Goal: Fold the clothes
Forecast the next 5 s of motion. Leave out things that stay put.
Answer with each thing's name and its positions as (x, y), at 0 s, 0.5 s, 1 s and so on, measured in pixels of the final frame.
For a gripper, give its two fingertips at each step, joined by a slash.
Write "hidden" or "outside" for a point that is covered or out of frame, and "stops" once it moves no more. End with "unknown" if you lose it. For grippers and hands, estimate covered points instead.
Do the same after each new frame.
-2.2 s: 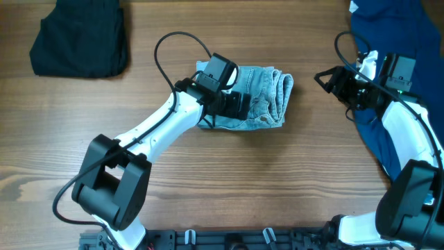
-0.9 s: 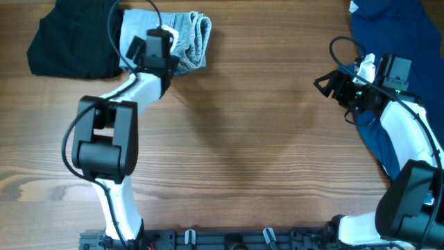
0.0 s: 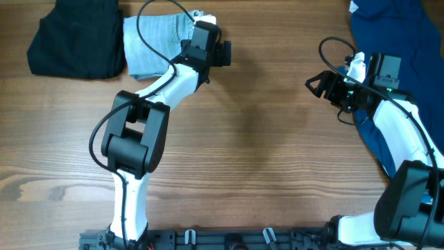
folded light blue jeans: (168, 44) (168, 44) (168, 43) (158, 36) (145, 27) (100, 15) (42, 13) (72, 28) (76, 31) (80, 34) (81, 35)
robot's left gripper: (197, 45)/(226, 46) (186, 50)/(215, 52) (195, 54)/(199, 54) (188, 50)/(192, 51) (154, 14)/(159, 15) outside outside (72, 23)/(77, 22) (94, 21)/(128, 25) (71, 8)/(107, 5) (86, 22)/(116, 18)

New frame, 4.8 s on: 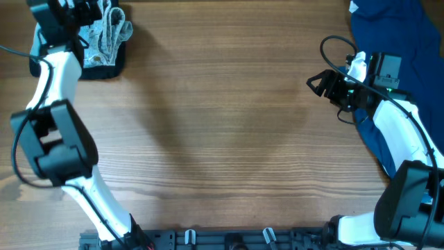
robot's left gripper: outside (96, 29)/(124, 26) (75, 7)/(110, 4) outside outside outside outside outside (51, 0)/outside (93, 79)/(131, 77) (117, 122)/(154, 126)
robot's right gripper: (308, 81)/(325, 92) (308, 81)/(325, 92) (311, 71)/(338, 79) (335, 104)/(375, 104) (343, 116)/(384, 120) (327, 120)/(365, 119) (319, 127)/(355, 127) stops

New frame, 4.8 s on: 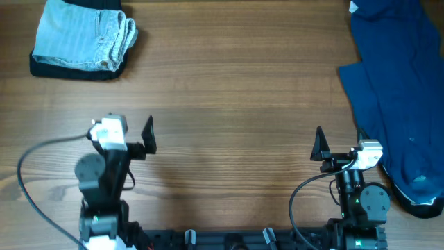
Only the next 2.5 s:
robot's left gripper: (113, 116)/(150, 119) (120, 129)/(156, 133) stops

